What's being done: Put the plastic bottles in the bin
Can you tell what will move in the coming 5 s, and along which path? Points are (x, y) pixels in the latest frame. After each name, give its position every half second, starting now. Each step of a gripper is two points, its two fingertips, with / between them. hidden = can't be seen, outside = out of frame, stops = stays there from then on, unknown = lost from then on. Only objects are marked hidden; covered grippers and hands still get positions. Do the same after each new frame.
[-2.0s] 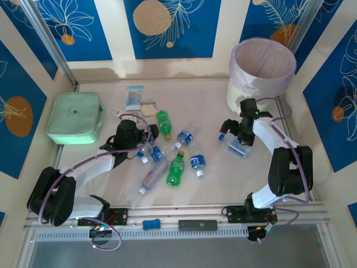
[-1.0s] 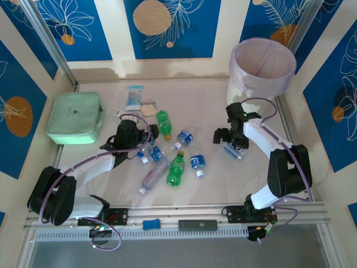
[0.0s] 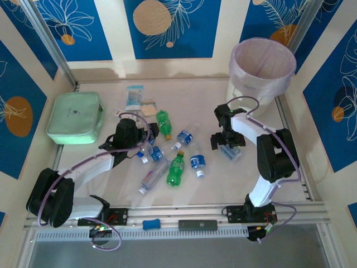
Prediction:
clear bottle with blue cap: (228, 149) (225, 151) (214, 127) (230, 96) (247, 64) (256, 48) (254, 55) hidden hidden hidden hidden
robot's left gripper: (139, 130)/(155, 126) (139, 130)/(156, 127) (139, 131)/(155, 127) (126, 134)/(143, 127) (124, 136)/(140, 129) (124, 136)/(140, 129) (124, 137)/(140, 129) (124, 136)/(140, 129) (125, 131)/(141, 123) (124, 134)/(139, 124) (125, 141)/(139, 130)
robot's right gripper: (219, 149)/(238, 146) (220, 151)/(230, 149) (209, 130)/(218, 129) (209, 71)/(219, 70) (246, 37)/(256, 39) (249, 50)/(258, 53) (245, 62)/(255, 65) (242, 52)/(260, 59) (210, 65)/(230, 67) (180, 105)/(198, 103) (168, 114)/(187, 112)

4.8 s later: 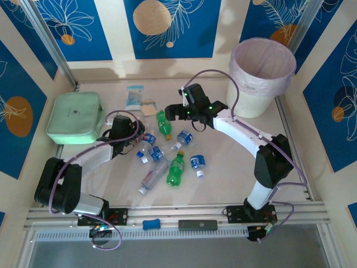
bottle with orange and red label: (128, 133) hidden hidden hidden (127, 123) (136, 109) (152, 111) (160, 106) (187, 83) (213, 60) (235, 54)
robot's left gripper: (124, 137)/(138, 126) (127, 142)/(140, 131) (122, 145)/(134, 136) (123, 144)/(131, 138) (121, 131)/(130, 127) (137, 118)/(145, 117) (152, 119)/(159, 120) (154, 119)/(161, 120) (143, 120)/(158, 119) (134, 131)/(151, 127) (135, 131)/(151, 127)
robot's right gripper: (170, 113)/(188, 110) (170, 113)/(189, 111) (170, 111)/(189, 109) (171, 112)/(190, 109) (167, 111)/(185, 109) (159, 99)/(171, 102) (151, 107)/(160, 109) (151, 108)/(157, 110) (167, 102)/(173, 104) (205, 63)/(215, 64) (241, 33)/(253, 33)

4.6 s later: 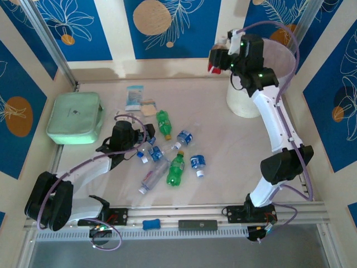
bottle with orange and red label: (219, 55) (239, 54) hidden hidden hidden hidden hidden (253, 71) stops
robot's left gripper: (134, 131)/(151, 127) (135, 131)/(151, 127) (134, 132)/(151, 127) (133, 133)/(150, 128) (123, 127)/(139, 119) (124, 127)/(138, 115) (126, 125)/(137, 110) (129, 131)/(140, 116) (128, 130)/(136, 119) (129, 128)/(134, 121) (124, 124)/(130, 117)
robot's right gripper: (214, 54)/(224, 54) (244, 36)/(255, 36) (247, 58)/(257, 58) (242, 56)/(259, 59) (223, 55)/(242, 58) (190, 94)/(207, 93) (189, 96)/(207, 96) (192, 100)/(209, 100) (192, 99)/(210, 99) (192, 99)/(210, 99) (188, 99)/(205, 99)

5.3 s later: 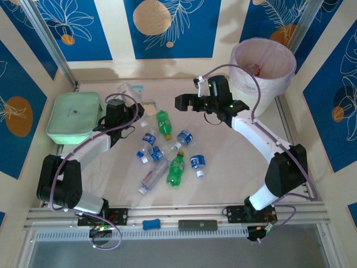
clear bottle with white label: (133, 103) (166, 113) (176, 116) (206, 82) (236, 49) (254, 35) (253, 53) (248, 65) stops
robot's left gripper: (134, 112)/(141, 108) (163, 119)/(170, 119) (172, 122)/(179, 123) (164, 118)/(180, 121) (138, 122)/(156, 119) (135, 125)/(152, 120) (131, 126)/(148, 121) (130, 126)/(147, 120) (130, 126)/(147, 120) (137, 128)/(153, 124) (140, 127)/(156, 123)
robot's right gripper: (176, 102)/(191, 101) (167, 100)/(181, 100) (169, 103)/(178, 104) (179, 99)/(187, 100) (222, 43)/(232, 42) (262, 15)/(275, 16) (254, 44)/(265, 45) (249, 52)/(265, 55) (233, 48)/(253, 50) (192, 105)/(209, 104) (191, 148)/(209, 148)

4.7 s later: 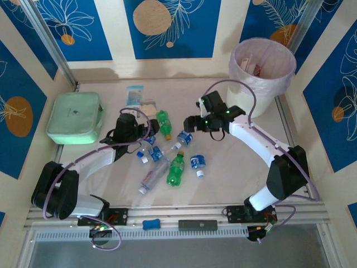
blue-label bottle with white cap: (197, 159) (197, 159) (196, 159) (198, 135) (201, 112) (235, 64) (249, 50) (250, 58) (251, 65) stops
robot's left gripper: (139, 127)/(156, 123) (140, 128)/(156, 124) (140, 129)/(157, 125) (140, 130)/(156, 125) (133, 133)/(149, 126) (131, 134)/(146, 127) (130, 133)/(146, 126) (130, 134)/(145, 126) (129, 133)/(144, 126) (130, 135)/(145, 127) (122, 131)/(137, 123)
robot's right gripper: (188, 127)/(205, 125) (190, 151)/(208, 152) (191, 156)/(202, 156) (190, 153)/(200, 152) (195, 108)/(204, 109) (230, 52)/(240, 54) (259, 43)/(269, 47) (250, 59)/(261, 64) (243, 49)/(259, 54) (210, 82)/(226, 85) (195, 124)/(209, 132)

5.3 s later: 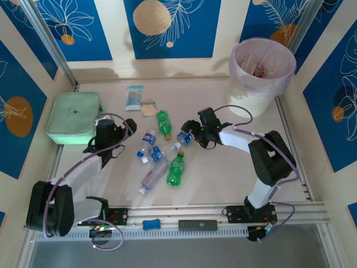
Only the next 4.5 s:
blue-label bottle with white cap: (186, 136) (185, 135) (207, 110) (236, 79) (264, 49) (262, 53) (254, 63) (252, 66) stops
robot's left gripper: (117, 133)/(131, 123) (114, 136)/(129, 126) (114, 136)/(129, 126) (125, 133)/(138, 125) (147, 125)/(163, 123) (155, 126)/(172, 128) (154, 127)/(171, 129) (147, 126)/(165, 127) (128, 131)/(145, 125) (127, 132)/(144, 126)
robot's right gripper: (185, 130)/(197, 140) (184, 128)/(192, 137) (185, 125)/(190, 131) (204, 90)/(211, 95) (256, 42)/(264, 48) (263, 45)/(272, 50) (248, 55)/(260, 59) (243, 47)/(260, 52) (200, 90)/(216, 90) (180, 141)/(196, 143)

